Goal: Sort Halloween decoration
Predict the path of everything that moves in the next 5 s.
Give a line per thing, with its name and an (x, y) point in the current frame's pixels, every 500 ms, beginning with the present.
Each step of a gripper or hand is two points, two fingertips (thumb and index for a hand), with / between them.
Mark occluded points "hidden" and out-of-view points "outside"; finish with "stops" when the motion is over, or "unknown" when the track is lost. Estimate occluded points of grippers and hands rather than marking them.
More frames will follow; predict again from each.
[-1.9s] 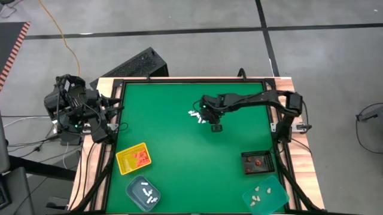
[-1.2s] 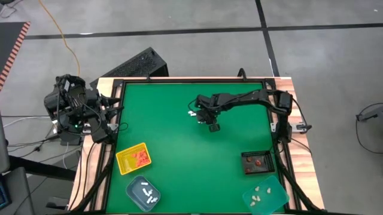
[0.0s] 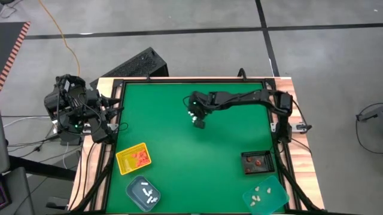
small white toy bone: (194, 118) (164, 119) (149, 142) (136, 163) (129, 181) (144, 194) (148, 191) stops
hand on the left: outside outside (341, 133)/(339, 138) (285, 67)/(283, 71) (230, 46)/(230, 51) (175, 21)/(178, 26) outside outside outside outside outside
robot's right gripper: (194, 115)/(194, 115) (165, 117)/(165, 117) (150, 142)/(150, 142) (133, 164)/(133, 164) (130, 181)/(130, 181) (144, 194)/(144, 194) (146, 195)/(146, 190) (158, 162)/(157, 157) (186, 116)/(187, 111) (196, 114)/(197, 110) (197, 112)/(199, 109)

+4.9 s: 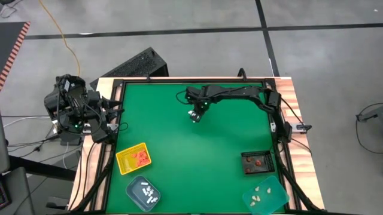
robot's right gripper: (197, 113)/(199, 110) (197, 112)/(200, 110) (195, 116)/(198, 114) (196, 116)/(199, 114) (198, 115)/(199, 115) (193, 117)/(193, 117) (187, 122)/(187, 122) (188, 118)/(195, 115) (186, 118)/(191, 115) (186, 125)/(191, 122) (189, 123)/(190, 123)

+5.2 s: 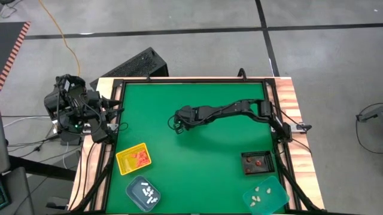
small white toy bone: hidden (166, 129) (150, 158) (147, 177) (144, 191) (150, 193) stops
robot's right gripper: (186, 123)/(186, 123) (168, 132)/(168, 132) (152, 159)/(152, 159) (149, 178)/(149, 178) (145, 192)/(145, 192) (151, 197)/(151, 193) (152, 174)/(153, 168) (194, 126)/(199, 122) (190, 122)/(199, 119) (190, 125)/(199, 123) (193, 125)/(199, 124)

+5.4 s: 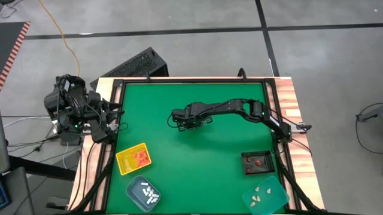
small white toy bone: hidden hidden hidden hidden (150, 181) (147, 185) (146, 193) (146, 198) stops
robot's right gripper: (195, 125)/(198, 125) (193, 126)/(194, 126) (180, 131)/(181, 130) (157, 155)/(158, 154) (151, 183)/(151, 182) (148, 186)/(148, 186) (147, 194)/(146, 194) (147, 200)/(147, 199) (148, 199)/(148, 193) (150, 172)/(151, 165) (184, 118)/(186, 112)

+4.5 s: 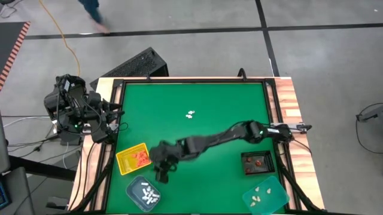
small white toy bone: (191, 112) hidden (191, 112) (191, 112) (190, 112) (189, 111) (183, 108) (160, 124) (152, 146) (147, 168) (143, 191)
hand on the left: outside outside outside (263, 21)/(264, 26) (316, 54)/(318, 59) outside outside outside outside outside outside
hand on the right: outside outside outside (275, 4)/(279, 4) (326, 48)/(332, 50) outside outside outside outside outside outside
robot's right gripper: (150, 172)/(151, 165) (184, 118)/(186, 112) (192, 110)/(193, 105) (190, 112)/(190, 108) (192, 116)/(192, 111) (192, 112)/(192, 110) (188, 109)/(188, 109) (164, 119)/(164, 119) (145, 159)/(145, 159) (137, 189)/(137, 189) (145, 192)/(145, 190)

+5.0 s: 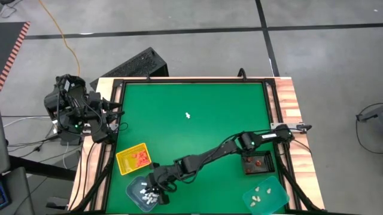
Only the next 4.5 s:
small white toy bone: (187, 115) (187, 115) hidden (187, 115) hidden hidden hidden hidden hidden (141, 192)
robot's right gripper: (145, 192)/(145, 190) (149, 195)/(148, 188) (155, 142)/(156, 136) (185, 101)/(189, 97) (187, 114)/(192, 110) (186, 120)/(192, 116) (189, 119)/(189, 119) (179, 123)/(179, 123) (153, 166)/(153, 166) (146, 190)/(146, 190)

